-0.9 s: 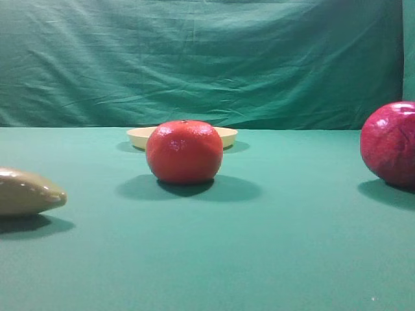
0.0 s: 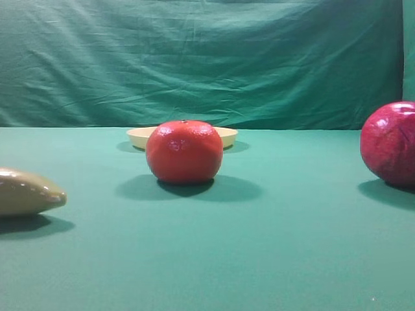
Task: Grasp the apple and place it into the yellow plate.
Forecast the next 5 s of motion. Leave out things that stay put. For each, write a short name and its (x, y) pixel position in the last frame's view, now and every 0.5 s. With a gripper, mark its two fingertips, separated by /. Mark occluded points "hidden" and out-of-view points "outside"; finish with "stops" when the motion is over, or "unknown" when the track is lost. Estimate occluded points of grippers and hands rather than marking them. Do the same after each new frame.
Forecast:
red apple: (403, 144) (403, 144) (403, 144) (403, 144) (403, 144) (403, 144) (403, 144) (403, 144) (394, 132) (333, 90) (220, 34)
black robot gripper: outside outside outside outside outside outside (402, 30)/(414, 27) (377, 109)/(414, 106) (353, 150)/(414, 146) (295, 108)/(363, 105) (189, 37)/(246, 34)

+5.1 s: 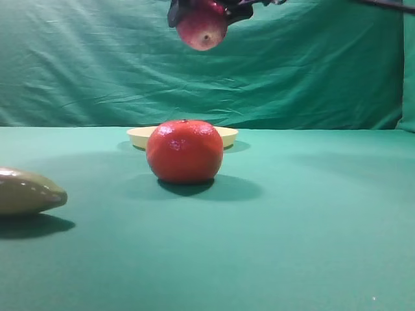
red apple: (202, 25) (193, 78) (182, 118) (176, 117) stops
black robot gripper: (172, 25)/(228, 23) (166, 66)/(218, 61) (165, 67)/(215, 58) outside outside outside outside outside outside outside outside

